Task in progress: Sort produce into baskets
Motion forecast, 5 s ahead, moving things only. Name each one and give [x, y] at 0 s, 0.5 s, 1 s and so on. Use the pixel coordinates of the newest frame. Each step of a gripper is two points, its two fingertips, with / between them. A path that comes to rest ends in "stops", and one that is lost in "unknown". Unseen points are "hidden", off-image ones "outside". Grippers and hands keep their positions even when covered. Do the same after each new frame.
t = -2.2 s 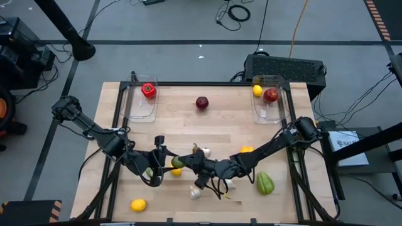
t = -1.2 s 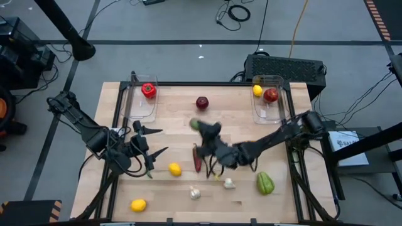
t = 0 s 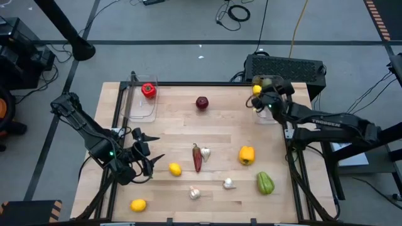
robot's left gripper: [160, 138]/[165, 154] [160, 140]/[165, 156] [156, 150]/[159, 166] [161, 161]/[162, 176] [152, 170]/[149, 184] [155, 168]/[148, 181] [151, 169]/[145, 178] [150, 171]/[147, 175] [150, 171]/[149, 173] [159, 165]/[158, 167] [168, 130]/[168, 133]
robot's right gripper: [264, 86]/[272, 83] [269, 85]/[279, 82] [253, 92]/[262, 86] [248, 108]/[252, 99] [247, 110]/[251, 101] stops

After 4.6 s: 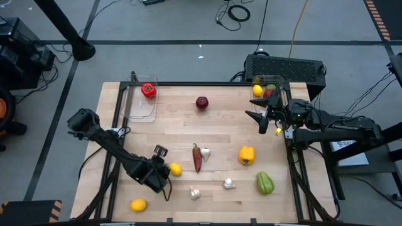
small green vegetable: hidden hidden [147, 87] hidden hidden hidden [148, 99] stops
robot's left gripper: [163, 161]/[162, 163] [164, 117]/[165, 120] [149, 83]/[151, 85] [144, 87]/[146, 88] [144, 92]/[148, 94] [158, 96]/[162, 99] [170, 112]/[172, 116] [169, 123]/[171, 127] stops
robot's right gripper: [245, 111]/[249, 102] [245, 111]/[249, 102] [245, 111]/[249, 102] [245, 112]/[249, 102] [245, 111]/[249, 102] [245, 112]/[249, 102] [229, 138]/[230, 128] [235, 185]/[236, 173] [238, 202]/[240, 190] [233, 191]/[237, 181] [232, 188]/[234, 181]

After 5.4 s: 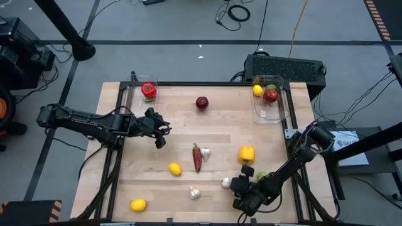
white garlic bulb: [227, 183] [227, 182] [225, 181] [224, 180] [223, 179] [219, 180] [206, 174] [196, 160] [191, 147] [189, 144] [188, 144]
robot's left gripper: [170, 124]/[172, 128] [170, 124]/[172, 129] [170, 124]/[172, 129] [170, 124]/[172, 129] [171, 124]/[172, 129] [171, 124]/[172, 129] [175, 128]/[176, 133] [179, 134]/[178, 149] [183, 133]/[183, 151] [188, 135]/[188, 153] [191, 135]/[191, 153]
robot's right gripper: [231, 187]/[232, 182] [232, 190]/[233, 185] [229, 187]/[231, 180] [227, 185]/[229, 179] [226, 183]/[227, 180] [225, 183]/[226, 181] [210, 178]/[210, 175] [201, 151]/[201, 148] [198, 145]/[198, 142] stops

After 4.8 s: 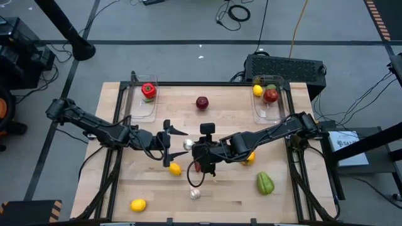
white garlic bulb: [188, 144] [188, 144] [188, 144] [185, 140] [182, 136] [167, 117] [143, 92] [137, 92] hidden hidden hidden
robot's left gripper: [188, 135]/[188, 152] [191, 135]/[191, 152] [191, 136]/[191, 149] [191, 137]/[191, 148] [190, 137]/[190, 148] [171, 114]/[174, 125] [139, 87]/[148, 94] [135, 87]/[144, 91] [145, 89]/[153, 94] [149, 90]/[157, 95] [151, 88]/[160, 95]
robot's right gripper: [195, 145]/[195, 142] [195, 145]/[195, 142] [195, 145]/[195, 142] [195, 145]/[195, 142] [200, 146]/[202, 133] [212, 143]/[217, 128] stops

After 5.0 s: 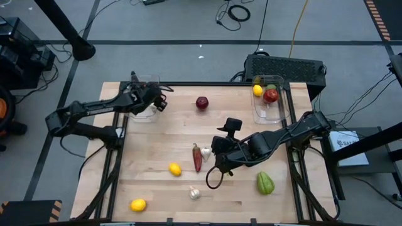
long red chili pepper: [197, 158] [197, 158] [197, 158] [197, 158] [196, 158] [195, 158] [195, 158] [192, 157] [182, 156] [190, 139] [191, 126]
robot's left gripper: [151, 88]/[160, 95] [159, 98]/[166, 108] [160, 100]/[166, 111] [160, 100]/[166, 111] [160, 100]/[166, 111] [160, 100]/[166, 111] [160, 100]/[166, 111] [160, 100]/[166, 111] [161, 101]/[167, 112] [164, 107]/[168, 120] [174, 115]/[176, 129]
robot's right gripper: [214, 144]/[218, 128] [212, 157]/[215, 142] [202, 168]/[199, 154] [202, 168]/[195, 158] [197, 167]/[190, 158] [195, 165]/[191, 159] [193, 164]/[191, 161] [190, 162]/[189, 161] [180, 161]/[180, 159] [189, 144]/[188, 142] [190, 126]/[189, 123]

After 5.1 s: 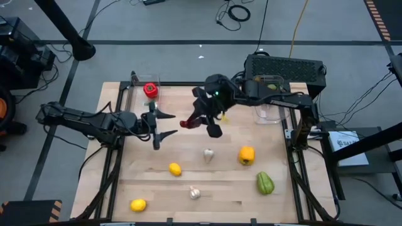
long red chili pepper: [191, 124] [185, 126] [184, 126] [184, 126] [183, 126] [175, 119] [159, 99] [155, 96] stops
robot's left gripper: [176, 117]/[178, 130] [184, 121]/[186, 136] [189, 121]/[191, 136] [189, 122]/[190, 132] [189, 123]/[190, 131] [179, 114]/[181, 123] [158, 89]/[163, 96] [144, 80]/[150, 85] [141, 89]/[147, 92] [142, 96]/[148, 99] [143, 94]/[151, 99]
robot's right gripper: [189, 125]/[188, 123] [183, 126]/[182, 124] [183, 126]/[182, 124] [183, 126]/[182, 123] [184, 127]/[183, 122] [212, 124]/[210, 113] [210, 151]/[208, 141] [213, 155]/[212, 146] stops

